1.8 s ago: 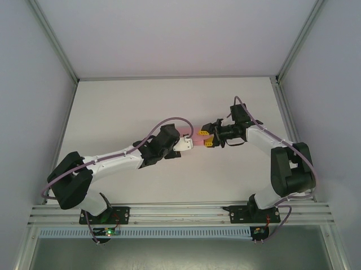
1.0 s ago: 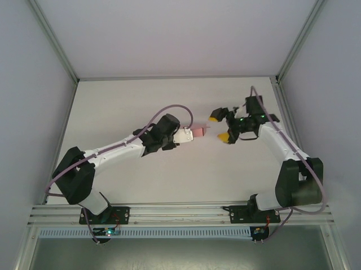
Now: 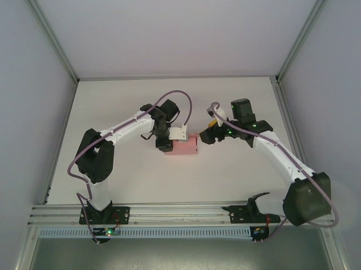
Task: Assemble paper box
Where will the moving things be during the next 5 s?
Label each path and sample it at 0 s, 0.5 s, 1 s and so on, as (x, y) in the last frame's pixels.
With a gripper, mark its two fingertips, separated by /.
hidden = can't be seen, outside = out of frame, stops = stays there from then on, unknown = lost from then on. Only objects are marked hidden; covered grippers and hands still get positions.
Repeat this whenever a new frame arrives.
robot's left gripper: (170, 142)/(170, 149) (171, 143)/(171, 149) (171, 142)/(172, 149) (171, 142)/(173, 148) (172, 141)/(174, 148) (172, 124)/(182, 140) (156, 133)/(165, 139) (160, 141)/(161, 141) stops
robot's right gripper: (199, 133)/(208, 125) (197, 139)/(199, 136) (196, 135)/(197, 135) (195, 134)/(195, 134) (196, 134)/(196, 134) (195, 135)/(195, 135) (194, 136)/(194, 135) (194, 137)/(194, 137) (195, 141)/(195, 141) stops

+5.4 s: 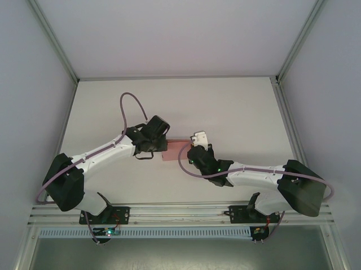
pink paper box: (178, 150) (176, 153) (176, 153) (178, 151) (177, 151) (179, 150) (181, 150) (183, 148) (184, 145) stops
robot's left gripper: (161, 144)/(164, 144) (158, 151)/(171, 149) (151, 156)/(165, 143) (163, 152)/(169, 144) (163, 146)/(168, 140) (164, 144)/(168, 140) (166, 145)/(170, 142) (167, 145)/(171, 142) (169, 138)/(172, 138) (170, 136)/(174, 137) (152, 118)/(173, 118)
robot's right gripper: (194, 143)/(194, 143) (193, 145)/(193, 145) (192, 145)/(193, 145) (193, 144)/(193, 144) (190, 148)/(205, 142) (181, 157)/(196, 146) (190, 141)/(202, 140) (196, 140)/(197, 140) (197, 137)/(198, 137) (198, 139)/(203, 138) (184, 137)/(195, 122)

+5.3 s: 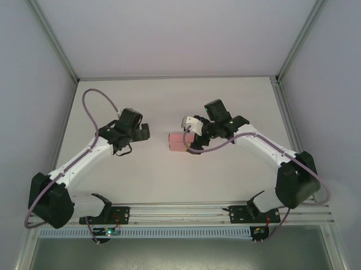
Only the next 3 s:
robot's left gripper: (124, 132)/(144, 129) (110, 146)/(131, 140) (108, 147)/(129, 141) (106, 145)/(127, 139) (93, 133)/(113, 128) (106, 133)/(125, 131) (106, 125)/(125, 124)
robot's right gripper: (186, 146)/(189, 126) (186, 143)/(186, 137) (186, 135)/(186, 128) (195, 146)/(197, 126) (233, 129)/(253, 125) (233, 129)/(252, 127) (235, 121)/(254, 120)

